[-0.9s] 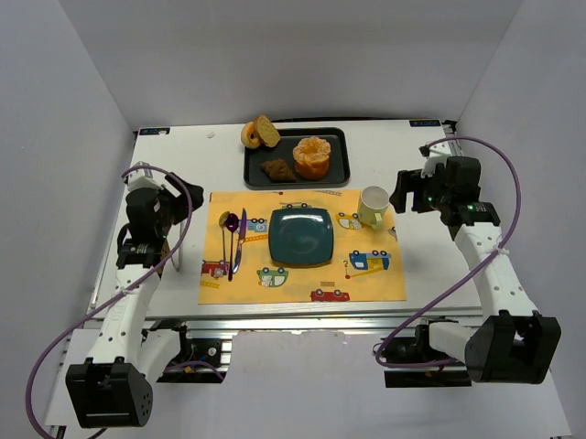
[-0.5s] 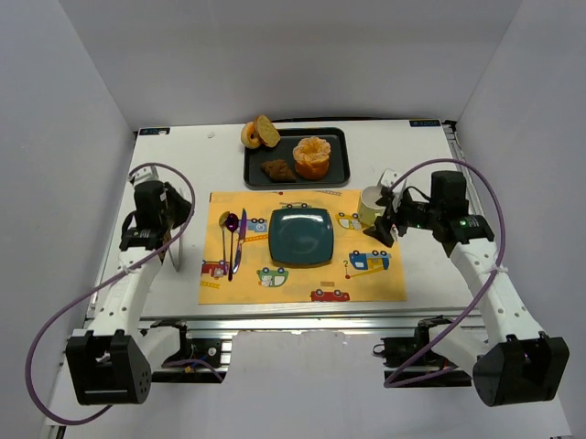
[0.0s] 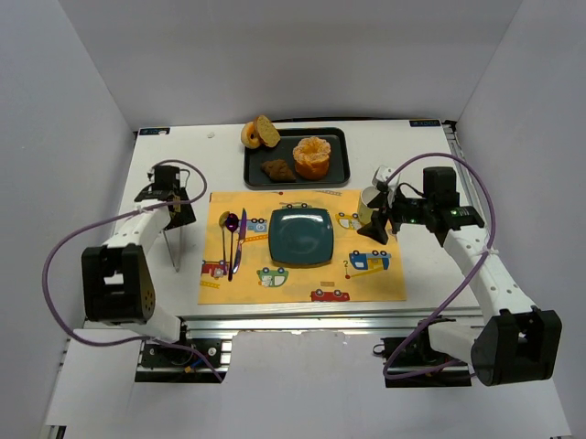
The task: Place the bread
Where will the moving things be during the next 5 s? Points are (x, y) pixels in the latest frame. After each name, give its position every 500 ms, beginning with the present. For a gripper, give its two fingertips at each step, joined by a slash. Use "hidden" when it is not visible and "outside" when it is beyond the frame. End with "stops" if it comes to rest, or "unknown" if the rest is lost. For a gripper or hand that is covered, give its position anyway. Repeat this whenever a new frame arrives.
metal tongs: (173, 225) (170, 225) (176, 219) (199, 202) (247, 175) (274, 168) (277, 165) (282, 165) (283, 167) (284, 165) (287, 156)
robot's left gripper: (160, 230)/(183, 223) (158, 243)/(180, 237) (173, 234)/(178, 233) (202, 202)/(205, 201) (247, 181)/(255, 177) (272, 174)/(281, 171) (273, 171)/(284, 167) (278, 175)/(288, 171) (281, 173)/(290, 170) (286, 174)/(289, 173) (289, 164)/(292, 163)
robot's right gripper: (357, 230)/(367, 206) (356, 232)/(366, 207) (356, 232)/(366, 207) (355, 232)/(365, 208) (355, 230)/(365, 207) (355, 228)/(366, 204) (355, 228)/(367, 205) (355, 228)/(367, 205) (355, 228)/(367, 204) (355, 228)/(367, 204) (362, 205)/(362, 205)

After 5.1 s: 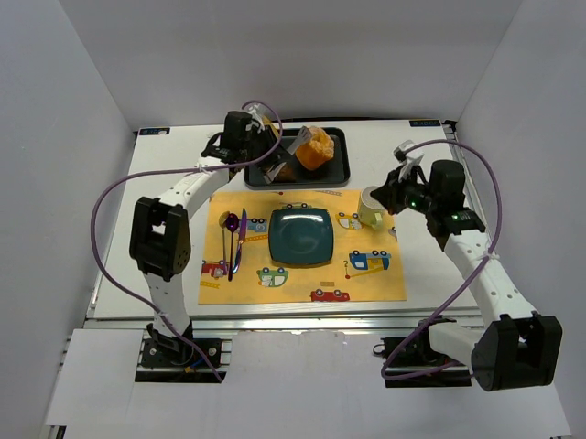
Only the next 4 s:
round orange bread: (314, 148) (319, 131) (309, 181) (307, 218) (306, 226) (302, 229) stops
metal tongs: (287, 154) (284, 146) (267, 199) (266, 232) (263, 243) (255, 243) (234, 228) (195, 217) (184, 226)
robot's left gripper: (289, 159)/(292, 157) (284, 151)/(288, 150) (266, 207)/(269, 206) (266, 239)/(268, 238) (264, 249)/(267, 249) (253, 250)/(261, 248) (244, 227)/(245, 227) (186, 224)/(188, 224) (176, 233)/(191, 232)
robot's right gripper: (372, 192)/(372, 192) (376, 186)/(376, 186) (363, 200)/(363, 200) (359, 208)/(360, 205) (358, 210)/(360, 206) (358, 211)/(360, 206) (358, 212)/(360, 208) (358, 214)/(361, 207) (358, 220)/(364, 203)

